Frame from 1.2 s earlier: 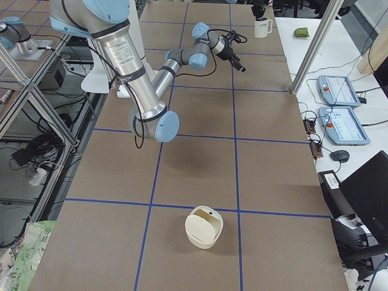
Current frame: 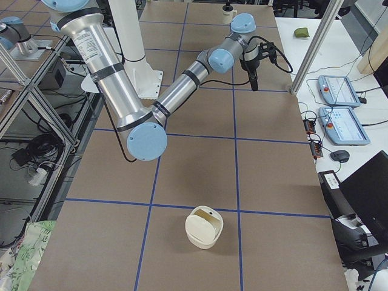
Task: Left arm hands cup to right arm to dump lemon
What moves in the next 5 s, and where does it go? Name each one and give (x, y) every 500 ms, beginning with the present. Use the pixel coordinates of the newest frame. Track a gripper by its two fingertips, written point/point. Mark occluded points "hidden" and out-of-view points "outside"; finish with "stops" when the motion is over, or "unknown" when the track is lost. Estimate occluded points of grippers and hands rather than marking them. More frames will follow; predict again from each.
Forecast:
white mug: (229, 15) (217, 25) (209, 33) stops
robot's left gripper: (220, 13)/(220, 14) (211, 26)/(211, 26) (208, 30)/(208, 30) (210, 28)/(210, 32) (221, 14)/(220, 21) outside/(228, 3) outside outside/(226, 0) stops
robot's right gripper: (247, 82)/(251, 97) (230, 103)/(233, 118) (220, 119)/(221, 134) (223, 127)/(224, 142) (220, 140)/(224, 158) (209, 156)/(213, 175) (203, 171)/(206, 191) (202, 176)/(203, 197) (202, 177)/(203, 198) stops

